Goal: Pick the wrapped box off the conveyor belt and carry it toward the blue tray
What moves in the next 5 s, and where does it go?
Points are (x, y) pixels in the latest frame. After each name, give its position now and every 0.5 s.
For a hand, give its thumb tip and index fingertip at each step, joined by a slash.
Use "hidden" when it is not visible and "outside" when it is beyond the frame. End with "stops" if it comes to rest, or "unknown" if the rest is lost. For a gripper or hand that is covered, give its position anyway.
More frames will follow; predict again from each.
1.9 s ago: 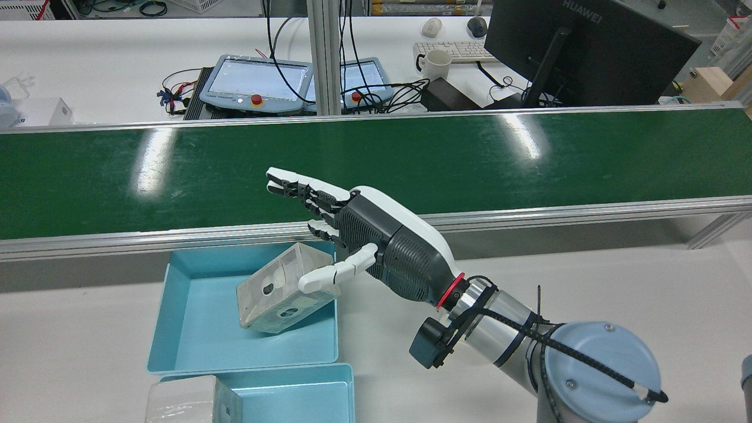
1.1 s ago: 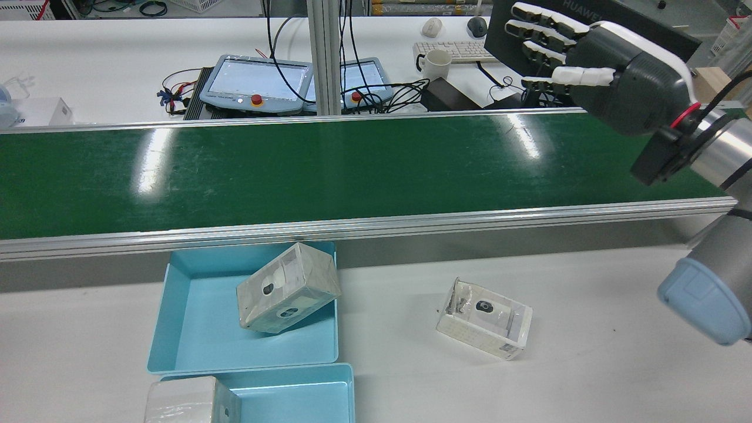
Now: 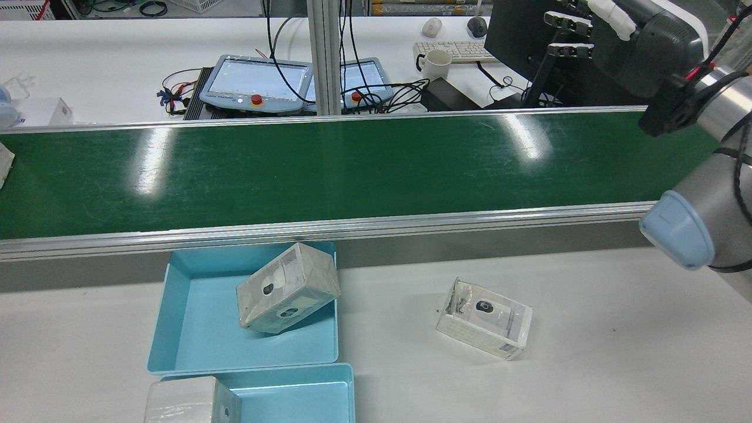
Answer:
plastic-wrapped white box: (0, 145) (0, 143) (1, 142) (22, 141) (41, 140) (60, 139) (80, 137) (103, 136) (126, 135) (147, 134) (168, 134)
five-fingered robot hand: (590, 1)/(552, 0) (597, 0)/(558, 0) (596, 0)/(558, 0) (603, 15)/(552, 0) (595, 10)/(548, 0) (588, 5)/(544, 0) (585, 1)/(543, 3) (602, 1)/(558, 22) (620, 0)/(573, 41) (603, 0)/(551, 2) (595, 0)/(549, 0)

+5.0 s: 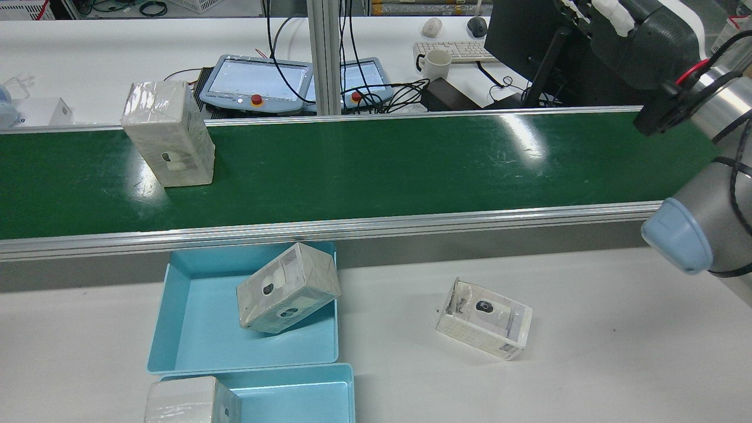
plastic-wrapped white box: (169, 134) (192, 133) (212, 131) (234, 131) (257, 130) (280, 129) (301, 128) (321, 127) (343, 126) (365, 125) (387, 124)
five-fingered robot hand: (595, 0)/(549, 0) (597, 28)/(551, 0) (590, 36)/(547, 3) (583, 44)/(539, 19) (578, 48)/(533, 34) (576, 49)/(532, 36) (578, 54)/(536, 22) (576, 52)/(534, 22) (559, 66)/(537, 8) (525, 80)/(507, 17) (495, 92)/(479, 27)

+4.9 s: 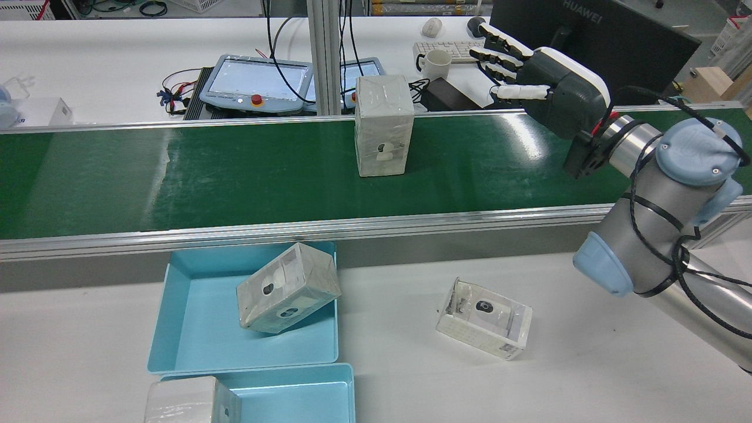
plastic-wrapped white box: (384, 125) (404, 124) (423, 123) (443, 122) (449, 126) (456, 131) (463, 135) (488, 136) (492, 139) (490, 145) (482, 179)
five-fingered robot hand: (496, 92)/(481, 26) (488, 97)/(472, 35) (481, 103)/(463, 44) (474, 109)/(455, 53) (486, 92)/(451, 51) (499, 75)/(448, 50) (512, 57)/(444, 48) (538, 77)/(491, 61) (532, 91)/(487, 76) (499, 128)/(482, 99) (478, 73)/(454, 144)

